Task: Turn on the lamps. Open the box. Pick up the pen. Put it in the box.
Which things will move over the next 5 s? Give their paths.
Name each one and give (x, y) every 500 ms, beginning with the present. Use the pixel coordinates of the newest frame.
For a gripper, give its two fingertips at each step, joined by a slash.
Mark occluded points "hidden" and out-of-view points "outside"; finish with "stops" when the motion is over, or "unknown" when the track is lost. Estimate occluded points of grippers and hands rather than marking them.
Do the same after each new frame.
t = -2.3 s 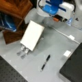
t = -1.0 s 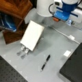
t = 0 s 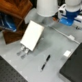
gripper: (67, 24)/(77, 28) (69, 24)/(79, 28) (72, 24)/(76, 26) (73, 27)/(73, 27) (71, 33)/(71, 33) (72, 36)/(72, 36) (71, 37)/(71, 37) (69, 37)/(69, 37) (68, 37)/(68, 37) (69, 36)/(69, 36) (70, 30)/(70, 30)

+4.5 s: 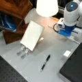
gripper: (69, 36)/(69, 36) (70, 30)/(70, 30) (71, 27)/(71, 27) (71, 25)/(74, 26) (68, 24)/(77, 28) (65, 29)/(75, 34) (60, 31)/(69, 36) (58, 33)/(67, 38) (58, 37)/(68, 39) (58, 44)/(67, 45) (57, 48)/(66, 49)

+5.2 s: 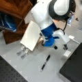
black box lid with white handle: (75, 66) (75, 66) (75, 66) (75, 66) (75, 66) (75, 66) (75, 66) (75, 66) (75, 66) (75, 65) (76, 64)
gripper: (57, 49)/(66, 49) (59, 51)/(66, 50) (61, 52)/(67, 51) (62, 53)/(69, 52) (64, 53)/(70, 52) (66, 54)/(73, 52) (67, 54)/(73, 52) (68, 54)/(70, 53) (69, 54)/(69, 54) (69, 53)/(70, 53) (72, 49)/(73, 49)

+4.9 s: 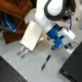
black box lid with white handle: (76, 64) (77, 63) (79, 65) hidden hidden hidden hidden hidden hidden hidden hidden
gripper: (71, 50)/(72, 49) (76, 47)/(77, 47) (81, 46)/outside outside outside outside outside outside outside outside outside

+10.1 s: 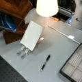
gripper: outside outside outside (71, 34)/outside (60, 31)/(74, 34) (52, 36)/(64, 40) (44, 40)/(57, 43) (40, 45)/(52, 46) (39, 49)/(51, 50) (39, 53)/(51, 52) (39, 57)/(51, 54)

